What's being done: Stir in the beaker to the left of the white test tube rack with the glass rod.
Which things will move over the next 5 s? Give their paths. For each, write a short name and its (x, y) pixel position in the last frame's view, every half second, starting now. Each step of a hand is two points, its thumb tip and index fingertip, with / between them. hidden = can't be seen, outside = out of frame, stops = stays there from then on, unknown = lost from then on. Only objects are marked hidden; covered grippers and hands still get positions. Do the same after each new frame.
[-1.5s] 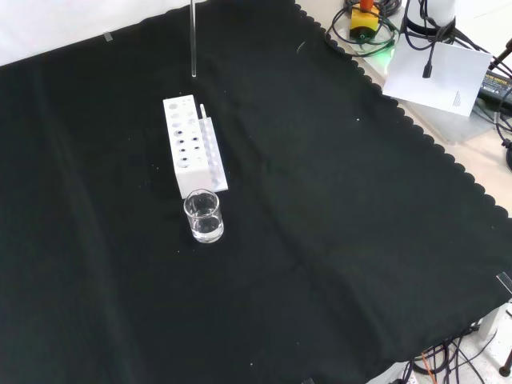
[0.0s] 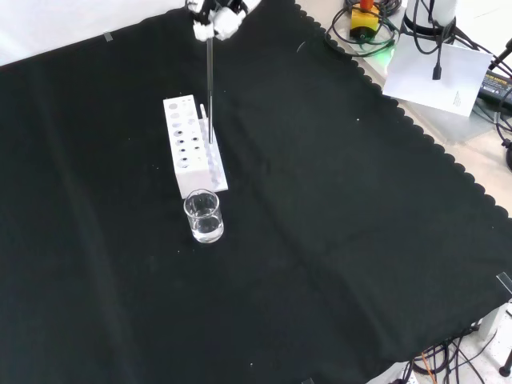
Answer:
glass stirring rod: (210, 87) (209, 114) (205, 137) (199, 154) (198, 169) (204, 181) (203, 187) (192, 183) (194, 186) (197, 189) (201, 184)
white five-fingered robot hand: (217, 32)/(206, 34) (214, 60)/(204, 63) (210, 84)/(199, 89) (202, 104)/(191, 110) (200, 124)/(189, 131) (206, 141)/(197, 149) (206, 147)/(196, 155) (193, 142)/(183, 150) (196, 145)/(186, 153) (199, 148)/(189, 156) (204, 144)/(194, 152)

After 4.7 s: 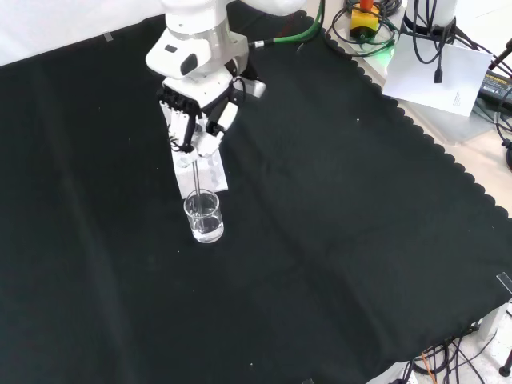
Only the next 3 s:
glass stirring rod: (198, 190) (203, 180) (208, 170) (204, 183) (195, 183) (204, 178) (202, 191)
white five-fingered robot hand: (201, 150)/(190, 158) (206, 140)/(196, 148) (211, 131)/(202, 138) (208, 143)/(199, 151) (198, 142)/(189, 150) (209, 137)/(199, 145) (207, 149)/(197, 158)

